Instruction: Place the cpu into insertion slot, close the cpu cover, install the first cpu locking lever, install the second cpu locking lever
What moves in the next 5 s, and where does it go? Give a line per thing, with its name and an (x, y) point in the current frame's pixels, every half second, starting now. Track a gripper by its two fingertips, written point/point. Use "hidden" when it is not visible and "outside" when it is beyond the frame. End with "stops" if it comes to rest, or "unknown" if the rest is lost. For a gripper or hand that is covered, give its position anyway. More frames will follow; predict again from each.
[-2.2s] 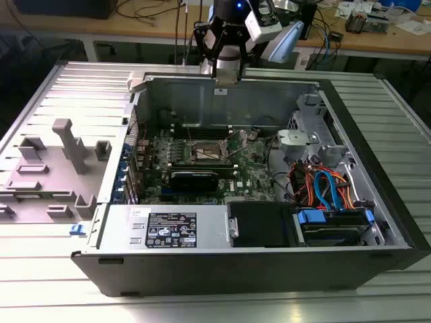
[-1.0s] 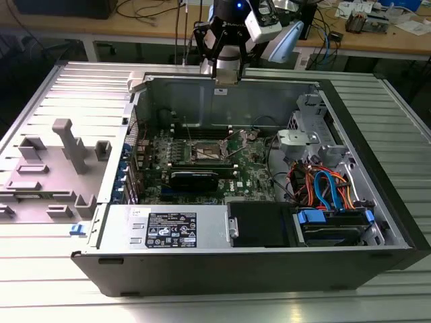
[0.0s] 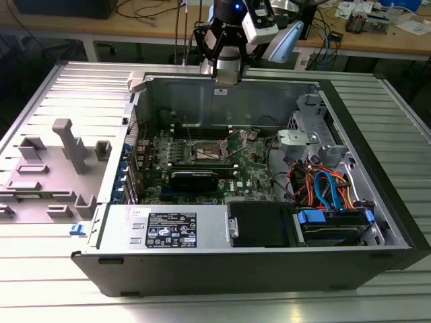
gripper: (237, 79)/(216, 76) (237, 79)/(216, 76) (238, 80)/(216, 78) (238, 83)/(216, 81) (239, 85)/(217, 82) (239, 85)/(217, 83) (239, 85)/(217, 83) (239, 86)/(217, 83) stops

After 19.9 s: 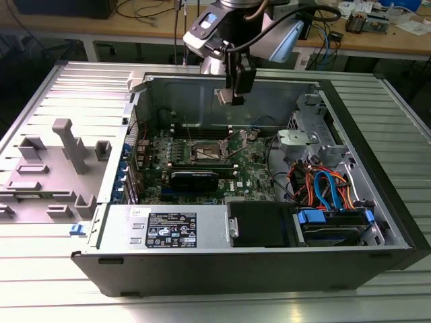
gripper: (236, 104)/(231, 90) (236, 105)/(231, 91) (236, 105)/(231, 91) (236, 105)/(231, 91) (235, 105)/(231, 91) (231, 105)/(227, 91) (230, 105)/(226, 91) stops

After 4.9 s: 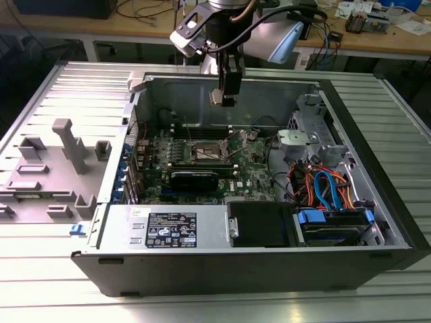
silver square CPU: (222, 97) (222, 97) (221, 98) (221, 99) (220, 101) (219, 102) (218, 104) (218, 106) (218, 106) (217, 109) (217, 112)
gripper: (227, 105)/(224, 91) (227, 105)/(224, 91) (227, 105)/(224, 92) (225, 107)/(222, 94) (223, 110)/(221, 96) (221, 113)/(219, 99) (221, 113)/(219, 100) (221, 113)/(219, 100) (221, 113)/(219, 100) (221, 115)/(219, 101) (219, 122)/(218, 108)

